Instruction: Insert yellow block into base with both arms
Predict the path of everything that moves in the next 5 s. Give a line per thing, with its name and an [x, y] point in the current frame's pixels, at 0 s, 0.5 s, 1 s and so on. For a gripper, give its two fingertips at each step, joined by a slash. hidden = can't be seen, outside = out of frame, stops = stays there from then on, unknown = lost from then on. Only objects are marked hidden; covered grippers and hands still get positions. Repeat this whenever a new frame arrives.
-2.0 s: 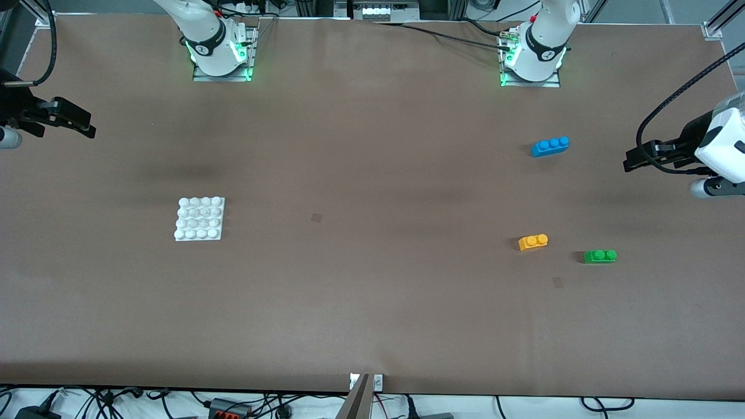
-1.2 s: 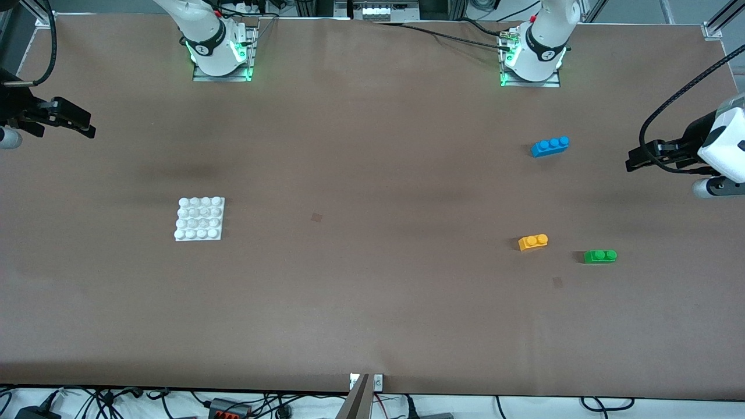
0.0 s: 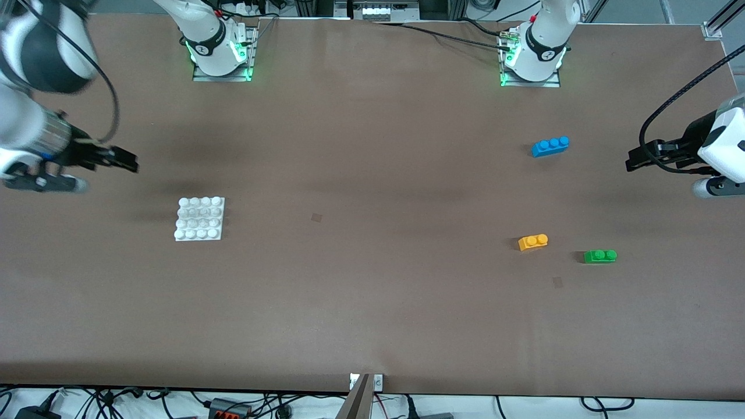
white studded base plate: [200, 219] [200, 219] [200, 219] [200, 219] [200, 220] [201, 220] [218, 219] [244, 217] [276, 215] [333, 211] [387, 206]
robot's left gripper: [629, 167]/[675, 164] [629, 167]/[675, 164] [629, 167]/[675, 164] [627, 167]/[673, 164] [626, 166]/[672, 164] [624, 166]/[670, 164] [624, 166]/[670, 164] [620, 166]/[666, 164] [616, 165]/[662, 164] [610, 163]/[656, 163] [617, 163]/[663, 162]
robot's right gripper: [96, 166]/[134, 168] [139, 202]/[172, 204] [165, 217]/[195, 218] [172, 217]/[202, 217] [176, 217]/[203, 218] [177, 218]/[201, 218] [180, 219]/[199, 219] [205, 218]/[224, 216] [253, 217]/[272, 214] [318, 216]/[337, 213] [364, 207]/[383, 205]

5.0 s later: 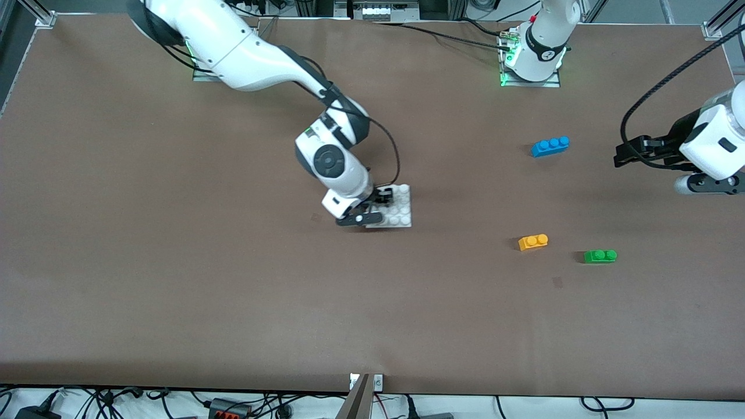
white studded base plate: [388, 206] [406, 201] stops
robot's left gripper: [617, 163]/[663, 162] [620, 163]/[666, 161] [617, 162]/[663, 162] [615, 162]/[661, 162] [602, 160]/[648, 162] [603, 161]/[649, 162] [602, 166]/[647, 166] [579, 215]/[618, 215] [533, 226]/[567, 226] [530, 230]/[562, 230] [527, 235]/[557, 232]
robot's right gripper: [365, 207]/[383, 205] [384, 200]/[404, 198] [366, 205]/[396, 203] [289, 204]/[325, 204] [157, 177]/[200, 173] [60, 134]/[106, 131] [35, 132]/[82, 131] [47, 134]/[91, 131] stops

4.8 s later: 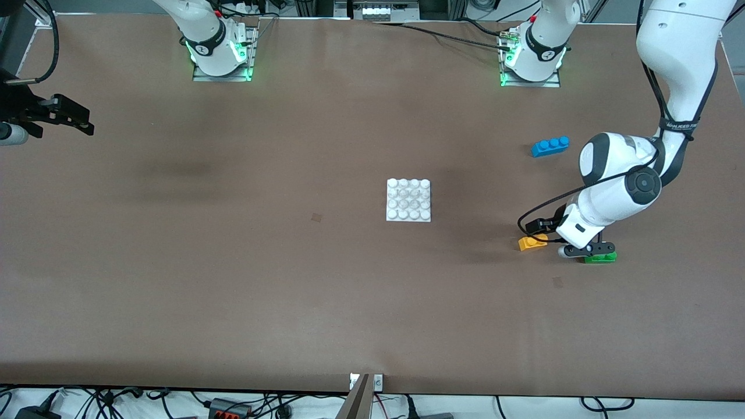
yellow block: [533, 242] [533, 242] [533, 242] [532, 242] [532, 243] [511, 239] [445, 219] [411, 204] [408, 194] stops
robot's left gripper: [529, 234]/[558, 232] [526, 238]/[556, 234] [519, 243]/[548, 239] [517, 245]/[546, 241] [522, 247]/[543, 245] [505, 244]/[527, 244] [437, 221]/[459, 221] [399, 203]/[421, 204] [402, 197]/[424, 198] [396, 190]/[418, 191] [400, 190]/[421, 191]

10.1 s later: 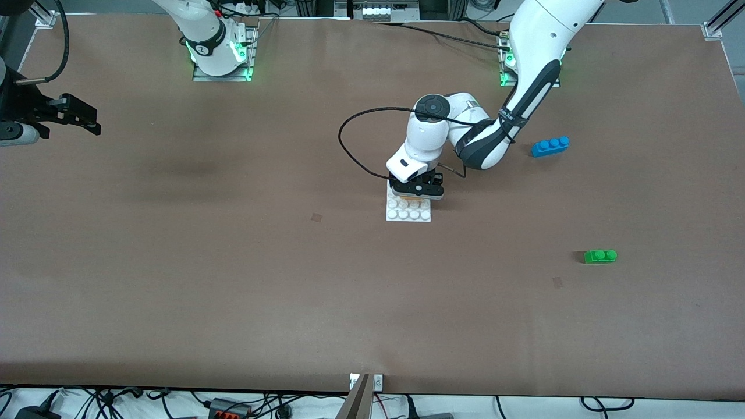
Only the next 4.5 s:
robot's left gripper: [400, 193]/[421, 195] [400, 193]/[421, 195] [405, 188]/[425, 189] [405, 185]/[428, 187] [415, 191]/[448, 190] [511, 217]/[545, 207] [617, 196]/[657, 184] [627, 177]/[670, 166] [609, 164]/[652, 155] [608, 157]/[651, 152]

